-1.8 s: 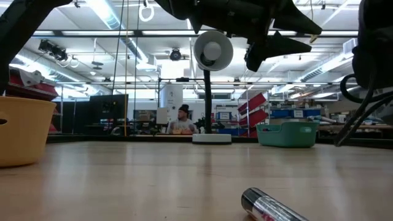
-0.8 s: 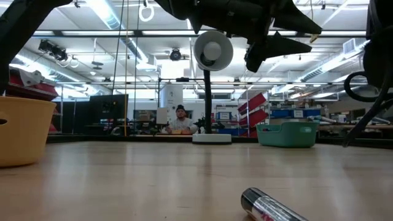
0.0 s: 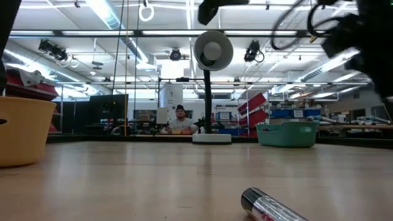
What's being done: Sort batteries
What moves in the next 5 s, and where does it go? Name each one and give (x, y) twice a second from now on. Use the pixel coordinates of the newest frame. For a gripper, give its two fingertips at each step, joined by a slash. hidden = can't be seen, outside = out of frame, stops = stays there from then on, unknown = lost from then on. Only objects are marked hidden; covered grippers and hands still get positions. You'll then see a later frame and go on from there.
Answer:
black and silver battery: (276, 213) (276, 213) (276, 213) (276, 213) (276, 213) (277, 213) (280, 213) (283, 215) (285, 189) (285, 117) (285, 46)
robot's left gripper: outside outside outside (218, 22)/outside (212, 36)/(177, 17) (262, 42)/(219, 19) (320, 96)/(261, 94) outside outside (319, 120)/(318, 120) (286, 49)/(287, 48)
robot's right gripper: outside (301, 89)/(302, 92) (289, 109)/(296, 109) (283, 85)/(291, 95) (287, 0)/(291, 22) (292, 1)/(299, 21) (297, 10)/(306, 30) (301, 9)/(311, 30) (311, 3)/(322, 25) (340, 21)/(351, 39) outside/(305, 20)

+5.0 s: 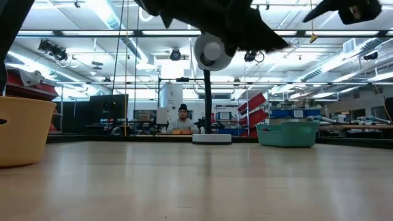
black and silver battery: (285, 46) (271, 24) (261, 24) (253, 33) (269, 64) (287, 102) hidden hidden hidden hidden hidden
yellow plastic basket: (0, 131) (0, 131) (0, 131) (0, 131) (0, 131) (0, 131) (0, 131) (0, 131) (0, 131) (0, 131) (30, 132)
robot's left gripper: (286, 49)/(287, 48) (273, 26)/(274, 24) (267, 21)/(268, 19) (260, 29)/(262, 27) (244, 42)/(251, 37) (214, 44)/(221, 36) (177, 40)/(183, 33) (132, 43)/(134, 37) (54, 42)/(42, 29) (60, 98)/(39, 97) (56, 122)/(40, 123)
robot's right gripper: outside/(305, 20) (269, 18)/(280, 33) (262, 16)/(266, 24) (258, 28)/(259, 30) (266, 56)/(267, 57) (287, 99)/(288, 99) (283, 108)/(291, 110) (286, 87)/(290, 88) (284, 86)/(287, 88) (267, 74)/(270, 77) (270, 71)/(270, 72)

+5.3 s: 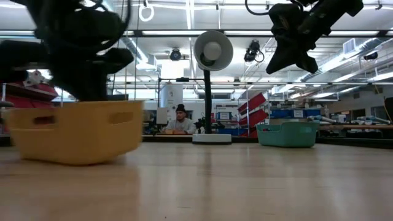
yellow plastic basket: (75, 133) (134, 133) (134, 133) (134, 133) (134, 133) (136, 133) (165, 134) (179, 133) (192, 128) (198, 126) (193, 126)
robot's left gripper: (102, 115)/(97, 116) (174, 111)/(172, 112) (203, 81)/(203, 80) (182, 77)/(180, 75) (160, 106)/(151, 98) (155, 125)/(146, 123) (154, 124)/(154, 124) (153, 126)/(154, 126) (166, 121)/(168, 120) (174, 117)/(176, 116) (170, 117)/(172, 116)
robot's right gripper: (268, 71)/(268, 71) (283, 86)/(283, 86) (305, 98)/(306, 98) (303, 105)/(307, 104) (294, 112)/(300, 111) (296, 113)/(303, 111) (298, 113)/(302, 112) (301, 115)/(306, 115) (304, 117)/(309, 117) (302, 127)/(306, 128) (314, 127)/(314, 128)

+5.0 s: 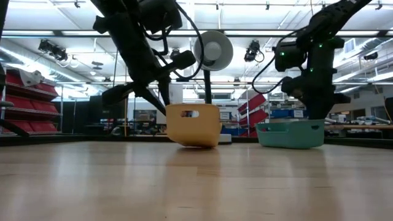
yellow plastic basket: (193, 126) (186, 126) (191, 126) (196, 126) (200, 128) (200, 132) (203, 133) stops
green plastic basket: (290, 134) (282, 131) (277, 132) (272, 133) stops
robot's left gripper: (170, 117)/(172, 116) (163, 117)/(165, 116) (163, 129)/(165, 128) (173, 131)/(175, 130) (174, 129)/(176, 128) (170, 125)/(179, 120) (168, 126)/(179, 121) (178, 123)/(188, 117) (193, 114)/(201, 108) (188, 120)/(197, 115) (188, 121)/(197, 116)
robot's right gripper: (314, 127)/(314, 128) (308, 125)/(308, 125) (290, 118)/(292, 118) (291, 119)/(294, 120) (296, 119)/(299, 120) (296, 118)/(299, 120) (298, 115)/(302, 117) (323, 115)/(328, 117) (322, 106)/(325, 108) (317, 113)/(318, 113) (314, 114)/(315, 114)

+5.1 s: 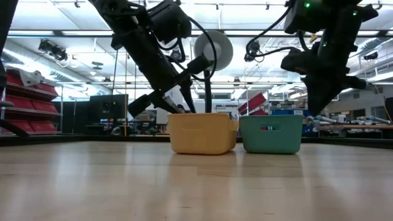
yellow plastic basket: (203, 133) (203, 133) (203, 133) (210, 133) (215, 133) (216, 133) (216, 133) (203, 133) (194, 133) stops
green plastic basket: (271, 134) (271, 134) (271, 134) (276, 134) (282, 134) (283, 134) (283, 134) (270, 134) (260, 134) stops
robot's left gripper: (188, 121)/(196, 116) (174, 102)/(181, 98) (153, 110)/(155, 107) (165, 129)/(166, 128) (178, 119)/(179, 118) (171, 114)/(172, 113) (161, 100)/(161, 99) (161, 93)/(162, 92) (160, 96)/(161, 95) (158, 107)/(158, 106) (158, 112)/(158, 112)
robot's right gripper: (311, 114)/(312, 114) (313, 139)/(313, 139) (292, 139)/(292, 139) (271, 125)/(271, 125) (241, 60)/(241, 60) (267, 87)/(267, 87) (307, 109)/(307, 109) (291, 120)/(291, 120) (290, 126)/(290, 126) (283, 125)/(283, 125) (304, 120)/(304, 120)

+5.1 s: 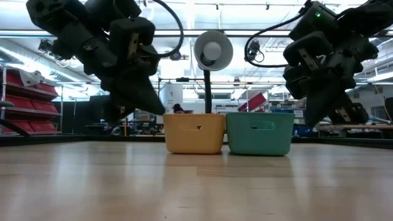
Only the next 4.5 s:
robot's left gripper: (162, 113)/(162, 113) (170, 117)/(171, 116) (177, 100)/(177, 99) (184, 44)/(184, 43) (173, 18)/(173, 17) outside outside (128, 31)/(128, 31) (113, 52)/(113, 52) (113, 70)/(113, 70)
robot's right gripper: (306, 121)/(306, 121) (295, 134)/(295, 134) (280, 134)/(280, 134) (273, 118)/(273, 118) (274, 61)/(274, 61) outside outside outside (314, 17)/(314, 17) (313, 32)/(313, 32)

